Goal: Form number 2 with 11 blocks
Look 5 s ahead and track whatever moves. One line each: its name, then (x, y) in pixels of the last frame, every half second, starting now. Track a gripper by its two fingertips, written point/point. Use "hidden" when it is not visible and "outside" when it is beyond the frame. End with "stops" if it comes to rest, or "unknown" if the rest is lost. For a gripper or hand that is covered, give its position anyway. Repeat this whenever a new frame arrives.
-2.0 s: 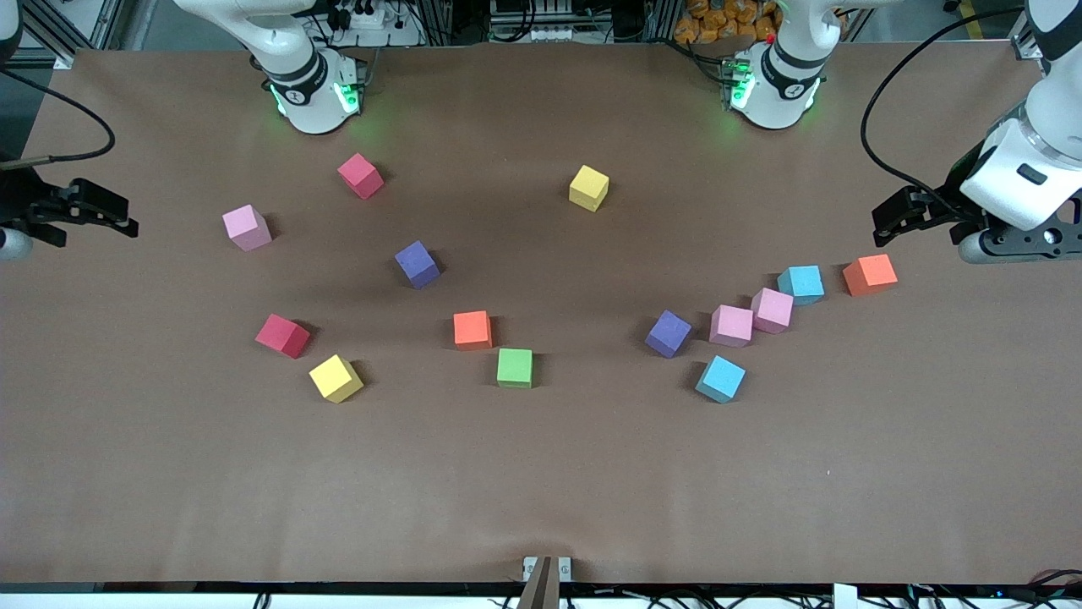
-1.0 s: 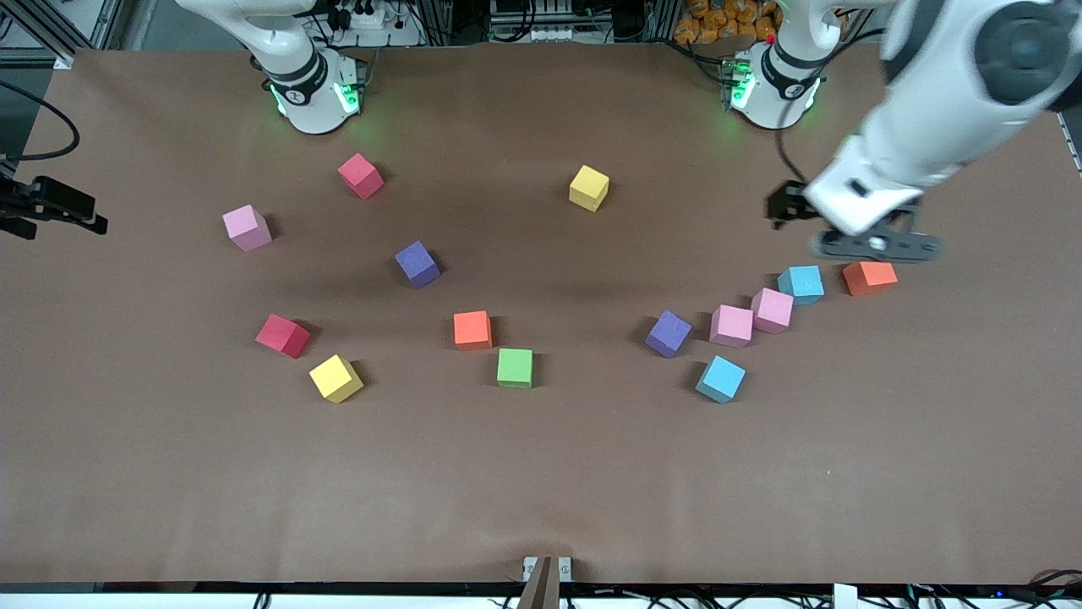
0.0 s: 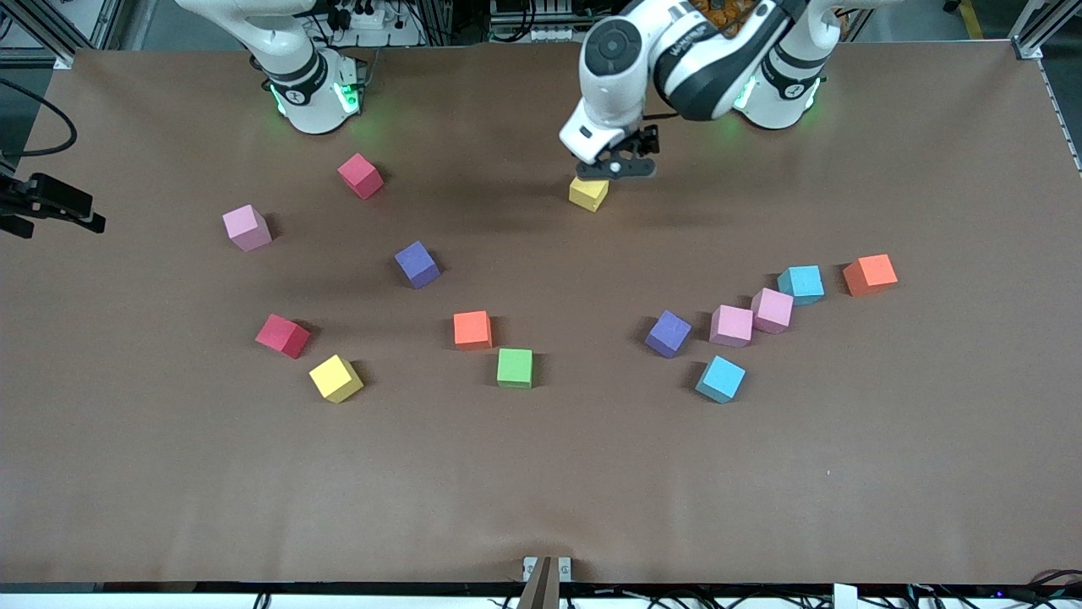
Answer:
robot's left gripper: (593, 162)/(640, 159) (569, 145)/(612, 160) (572, 155)/(610, 176) (574, 171)/(610, 193) (567, 171)/(601, 195) (567, 175)/(600, 199) (569, 180)/(602, 202) (571, 171)/(606, 189) (580, 182)/(603, 193) (574, 185)/(598, 188) (557, 170)/(581, 170)
robot's right gripper: (38, 232)/(104, 227) (36, 232)/(102, 227) (38, 232)/(104, 227) (103, 267)/(160, 261) (185, 331)/(238, 322) (227, 327)/(278, 313) (257, 361)/(307, 340) (287, 369)/(333, 346) (350, 346)/(397, 329) (405, 323)/(452, 316) (442, 322)/(488, 320)

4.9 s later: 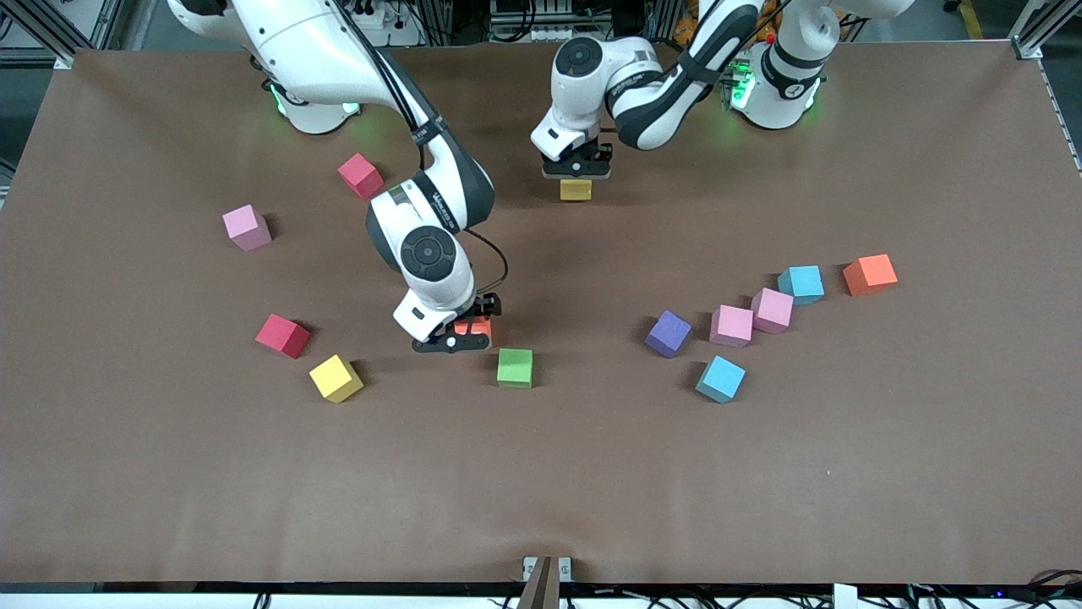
yellow block: (576, 183) (569, 181) (561, 179) (553, 178) (553, 176) hidden hidden (553, 176) hidden hidden hidden
orange block: (472, 330) (472, 330) (472, 330) (472, 330) (472, 330) (474, 324) (484, 298) (510, 259) (533, 231) (530, 211) (516, 199)
robot's left gripper: (563, 174)/(587, 174) (540, 166)/(564, 167) (540, 170)/(563, 170) (531, 172)/(571, 171) (535, 179)/(576, 176) (528, 203)/(572, 196) (575, 253)/(624, 241) (648, 302)/(695, 285) (687, 324)/(732, 306) (711, 334)/(755, 315) (713, 334)/(756, 315)
robot's right gripper: (438, 318)/(484, 316) (444, 329)/(489, 328) (448, 332)/(492, 332) (449, 332)/(491, 333) (456, 334)/(485, 335) (458, 334)/(487, 334) (459, 331)/(489, 326) (492, 276)/(521, 262) (539, 232)/(561, 211) (521, 224)/(535, 198) (516, 206)/(524, 180)

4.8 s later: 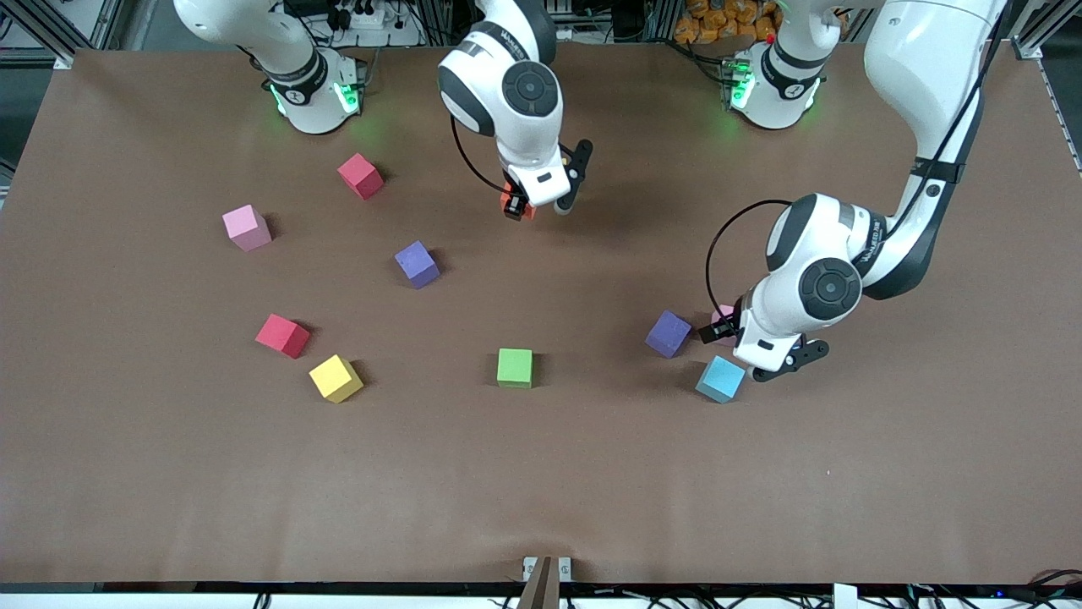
orange block: (519, 201) (512, 196) (511, 189) (513, 184) (517, 183) (522, 182) stops
robot's left gripper: (711, 334)/(754, 315) (715, 335)/(757, 317) (711, 336)/(755, 320) (712, 347)/(758, 335) (709, 348)/(755, 339) (721, 348)/(768, 342) (710, 341)/(758, 337) (707, 328)/(754, 330) (705, 327)/(751, 333) (715, 326)/(761, 333) (718, 323)/(764, 330)
robot's right gripper: (518, 211)/(528, 184) (513, 203)/(519, 178) (509, 204)/(512, 179) (514, 196)/(515, 171) (518, 194)/(518, 170) (522, 193)/(521, 169) (526, 189)/(527, 166) (527, 187)/(528, 164) stops

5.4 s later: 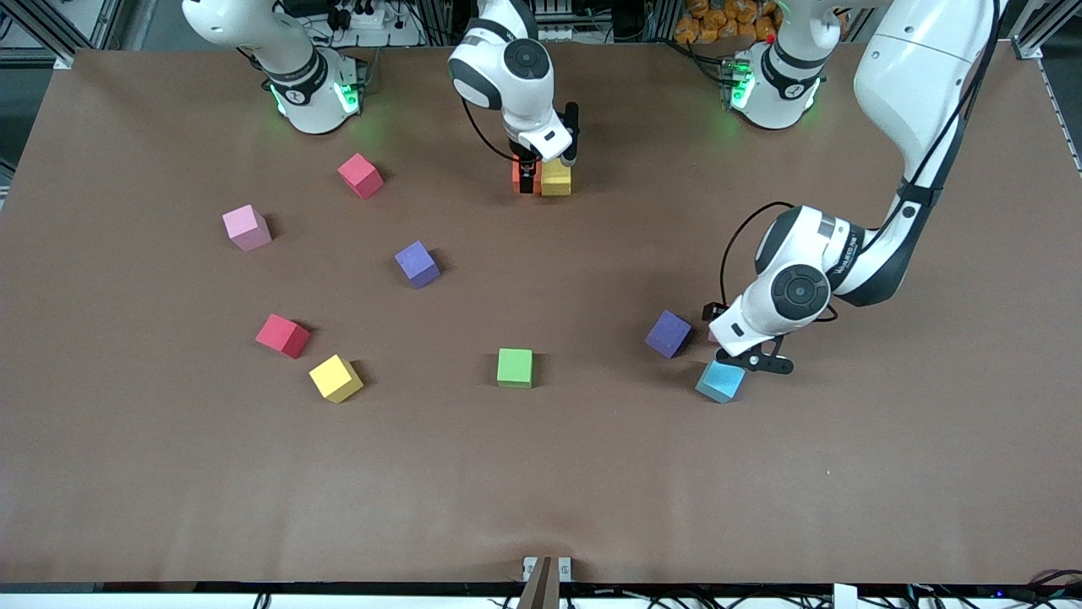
pink block: (730, 325) hidden hidden (702, 323) (654, 297) (629, 275) (609, 255) (590, 235) (581, 229) stops
purple block: (668, 333) (668, 333) (668, 333) (663, 333) (649, 333) stops
robot's left gripper: (716, 321)/(762, 328) (711, 324)/(754, 329) (713, 326)/(743, 328) (692, 325)/(722, 324) (643, 303)/(672, 298) (604, 258)/(633, 249) (587, 238)/(615, 227) (580, 242)/(604, 224) (576, 245)/(592, 220) (573, 250)/(584, 223) (569, 248)/(580, 220)
robot's right gripper: (526, 190)/(528, 154) (525, 187)/(527, 150) (518, 195)/(524, 155) (492, 245)/(511, 204) (420, 323)/(454, 287) (373, 364)/(414, 333) (382, 383)/(424, 356) (387, 386)/(430, 362) (398, 382)/(442, 360) stops

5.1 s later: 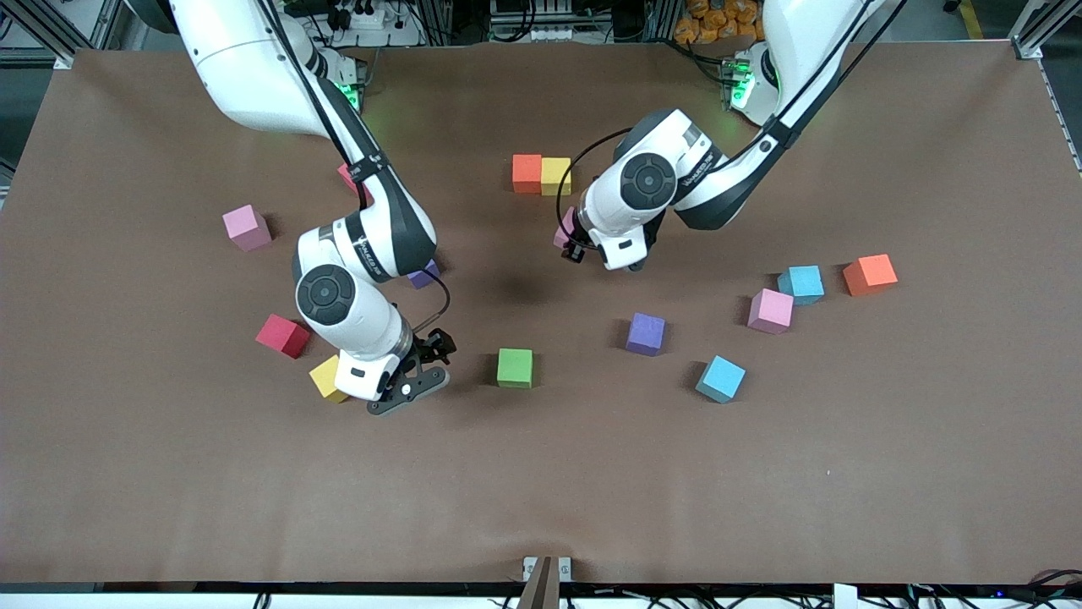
pink block: (573, 232) (566, 226) (567, 225) (570, 231) (573, 224) (576, 216) (580, 206) (587, 198) (591, 193) (591, 184) (589, 174)
robot's left gripper: (568, 247)/(580, 220) (562, 241)/(575, 215) (561, 240)/(573, 213) (565, 245)/(575, 218) (569, 253)/(575, 225) (574, 247)/(575, 218) (583, 219)/(578, 192) (587, 207)/(581, 181) (594, 211)/(588, 185) (591, 193)/(587, 168) (588, 186)/(587, 160)
robot's right gripper: (399, 383)/(444, 361) (400, 384)/(444, 361) (400, 384)/(444, 361) (400, 384)/(444, 361) (400, 384)/(444, 361) (400, 384)/(445, 361) (401, 385)/(446, 363) (408, 390)/(453, 370) (449, 391)/(495, 375) (490, 386)/(536, 374) (496, 392)/(541, 380)

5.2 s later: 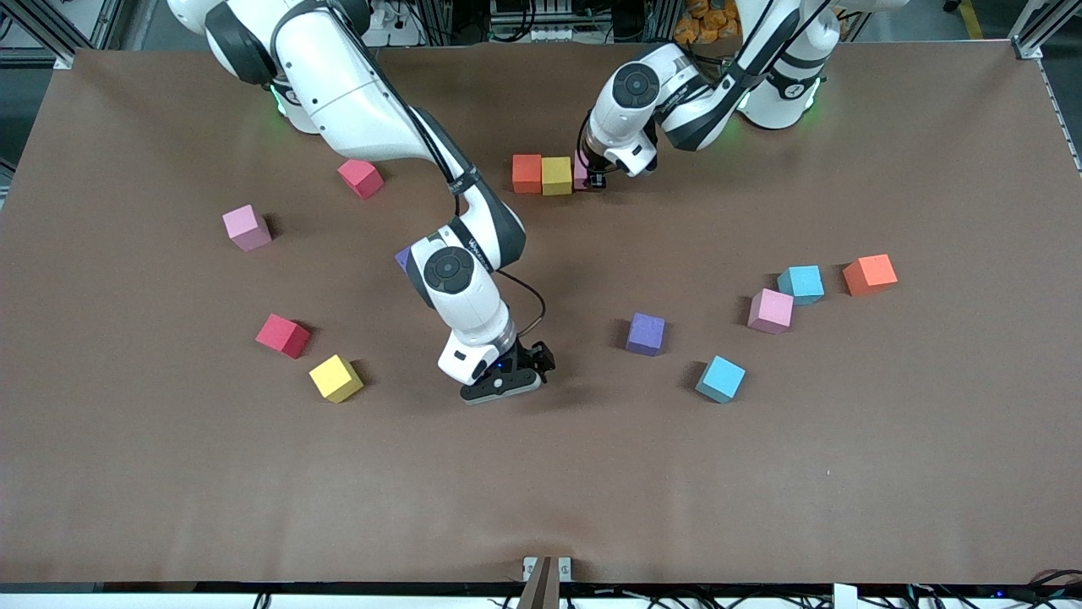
green block: hidden hidden (514, 367) (513, 367) (510, 367) (508, 367) (506, 367) (509, 362) (522, 342) (521, 331) (521, 325)
robot's right gripper: (497, 392)/(542, 380) (489, 397)/(534, 385) (482, 397)/(527, 389) (485, 392)/(530, 386) (486, 379)/(530, 377) (477, 378)/(522, 378) (477, 378)/(521, 379) (493, 374)/(522, 376) (508, 355)/(536, 355) (502, 338)/(532, 336) (506, 332)/(535, 329)

